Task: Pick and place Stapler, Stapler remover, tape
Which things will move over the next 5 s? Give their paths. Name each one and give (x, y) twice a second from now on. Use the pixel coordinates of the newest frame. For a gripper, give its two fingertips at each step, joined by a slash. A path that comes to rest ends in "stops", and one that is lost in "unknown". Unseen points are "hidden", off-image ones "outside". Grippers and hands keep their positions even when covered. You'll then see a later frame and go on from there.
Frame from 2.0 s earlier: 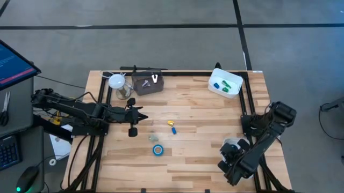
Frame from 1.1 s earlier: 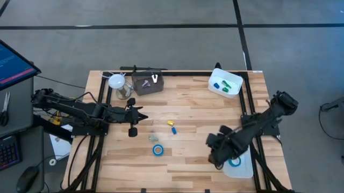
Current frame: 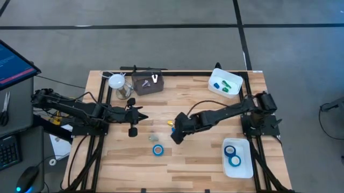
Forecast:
robot's right gripper: (178, 131)/(180, 129) (174, 130)/(175, 129) (174, 130)/(175, 128) (175, 137)/(176, 136) (175, 132)/(177, 130) (171, 134)/(176, 129) (173, 133)/(175, 130) (178, 141)/(178, 137) (174, 136)/(173, 132) (174, 134)/(173, 128) (171, 134)/(170, 129)

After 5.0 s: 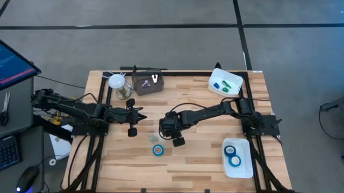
robot's right gripper: (171, 134)/(170, 129) (171, 135)/(170, 130) (171, 132)/(170, 130) (173, 130)/(173, 128) (177, 112)/(177, 111) (193, 94)/(194, 93) (218, 84)/(219, 83) (224, 83)/(225, 82) (222, 89)/(224, 88) (218, 86)/(221, 83) (190, 97)/(191, 94)

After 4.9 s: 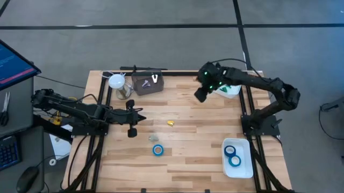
robot's right gripper: (196, 94)/(197, 92) (175, 112)/(175, 108) (171, 116)/(171, 112) (174, 123)/(174, 119) (173, 123)/(173, 119) (172, 123)/(172, 119) (172, 123)/(172, 121) (171, 118)/(171, 118) (171, 122)/(171, 120) (170, 125)/(171, 119) (170, 124)/(171, 116)

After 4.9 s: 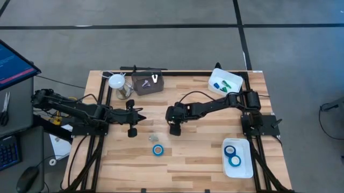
robot's right gripper: (170, 125)/(171, 117) (169, 124)/(171, 117) (170, 123)/(171, 119) (170, 122)/(171, 120) (171, 115)/(171, 113) (181, 96)/(182, 94) (199, 82)/(201, 80) (218, 84)/(220, 82) (225, 85)/(227, 84) (224, 84)/(227, 83) (221, 85)/(226, 81)

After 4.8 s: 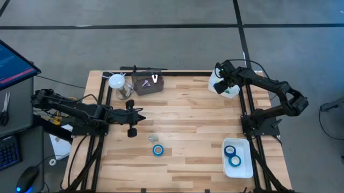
robot's left gripper: (146, 118)/(146, 118) (146, 118)/(146, 118) (146, 118)/(146, 118) (146, 122)/(146, 123) (147, 131)/(146, 136) (150, 133)/(150, 138) (151, 135)/(151, 138) (152, 136)/(152, 138) (152, 136)/(152, 137) (154, 132)/(154, 132) (154, 132)/(154, 133)
robot's right gripper: (223, 84)/(227, 81) (213, 86)/(217, 83) (185, 93)/(186, 89) (186, 113)/(187, 109) (196, 112)/(197, 109) (196, 111)/(197, 108) stops

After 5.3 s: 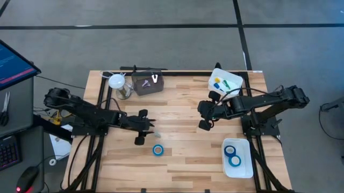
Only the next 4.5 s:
pale green staple remover: (157, 135) (157, 134) (158, 133) (159, 133) (159, 132) (160, 132) (157, 114) (150, 89) (147, 78) (148, 77)
robot's left gripper: (155, 127)/(154, 132) (155, 129)/(154, 135) (155, 129)/(155, 134) (158, 130)/(158, 135) (159, 131)/(159, 135) (159, 132)/(159, 133) (162, 120)/(162, 120) (151, 85)/(151, 85) (148, 79)/(148, 79) (147, 77)/(147, 77)

